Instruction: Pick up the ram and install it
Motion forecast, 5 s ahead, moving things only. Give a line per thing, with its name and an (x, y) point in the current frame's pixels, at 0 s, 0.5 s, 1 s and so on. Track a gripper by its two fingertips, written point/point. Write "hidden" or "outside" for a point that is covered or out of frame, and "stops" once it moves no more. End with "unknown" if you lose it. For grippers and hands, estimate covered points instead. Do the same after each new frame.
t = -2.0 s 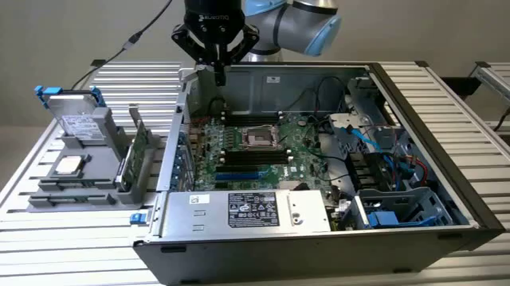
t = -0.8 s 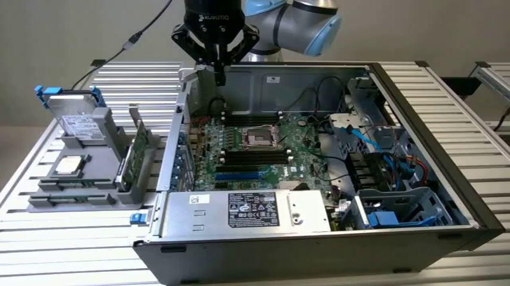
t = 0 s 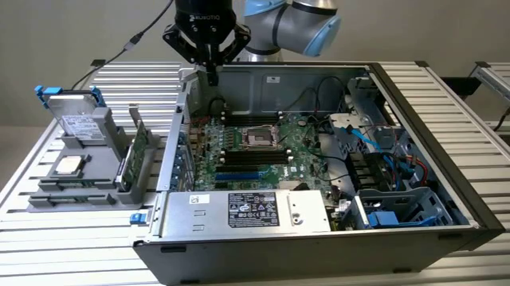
gripper: (212, 81)/(212, 81) (199, 82)/(199, 82) (185, 82)/(185, 82) (171, 83)/(171, 83) (157, 84)/(157, 84) (144, 85)/(144, 85) (131, 87)/(131, 87) (118, 90)/(118, 90) (105, 93)/(104, 93) (93, 97)/(93, 97) (81, 103)/(81, 103)

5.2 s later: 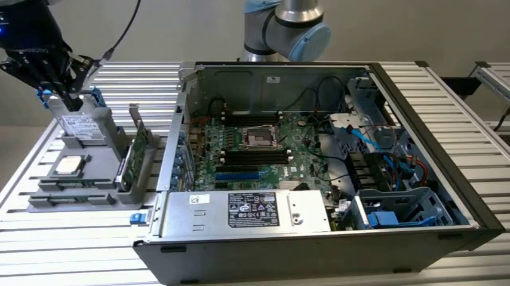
gripper: (77, 106)/(76, 106) (65, 112)/(65, 112) (56, 120)/(56, 120) (49, 127)/(49, 127) (49, 127)/(49, 127) (49, 127)/(49, 127) (49, 127)/(49, 127) (49, 127)/(49, 127) (50, 126)/(50, 126) (51, 123)/(51, 123) (52, 121)/(51, 121)

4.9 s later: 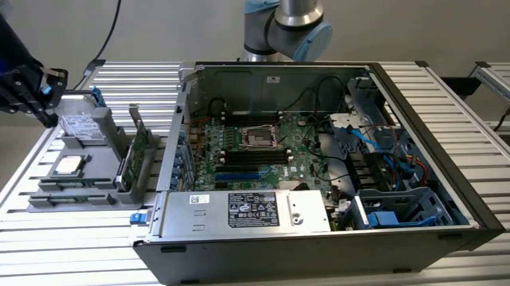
gripper: (52, 121)/(51, 121) (51, 120)/(51, 120) (51, 119)/(51, 119) (50, 119)/(50, 119) (48, 121)/(48, 121) (46, 123)/(46, 123) (45, 124)/(45, 124) (45, 126)/(45, 126) (49, 128)/(49, 128) (48, 129)/(48, 129) (46, 132)/(46, 132)

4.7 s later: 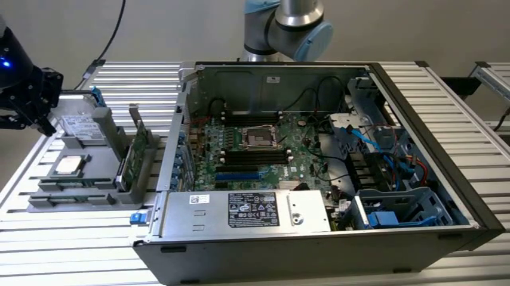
gripper: (47, 130)/(47, 131) (45, 133)/(45, 133) (44, 136)/(44, 136) (45, 139)/(45, 139) (50, 140)/(50, 140) (53, 142)/(53, 142) (52, 144)/(52, 144) (51, 146)/(51, 146) (52, 146)/(52, 147) (53, 147)/(52, 148) (55, 143)/(50, 152)

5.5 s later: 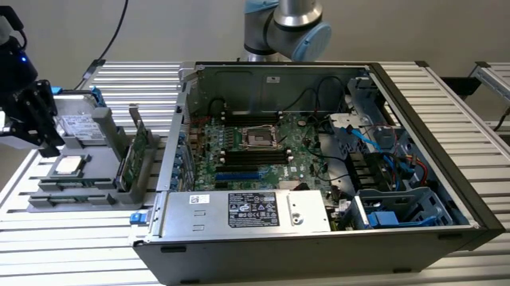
gripper: (56, 145)/(52, 154) (59, 149)/(54, 158) (60, 152)/(56, 161) (61, 156)/(56, 165) (61, 159)/(57, 168) (63, 163)/(58, 172) (64, 167)/(60, 176) (65, 170)/(61, 179) (65, 177)/(60, 186) (63, 184)/(59, 194) (65, 188)/(61, 197)

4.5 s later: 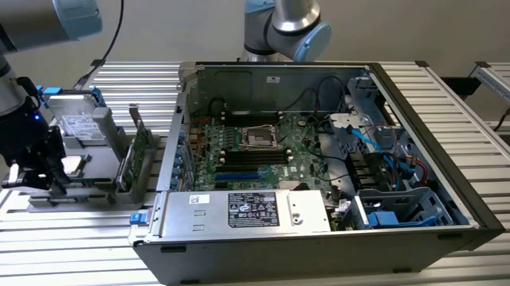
gripper: (63, 184)/(59, 194) (65, 188)/(61, 197) (68, 190)/(64, 199) (71, 190)/(67, 200) (74, 191)/(69, 200) (76, 191)/(72, 201) (77, 191)/(72, 201) (78, 192)/(73, 202) (78, 192)/(74, 202) (77, 193)/(74, 201) (76, 196)/(75, 198)

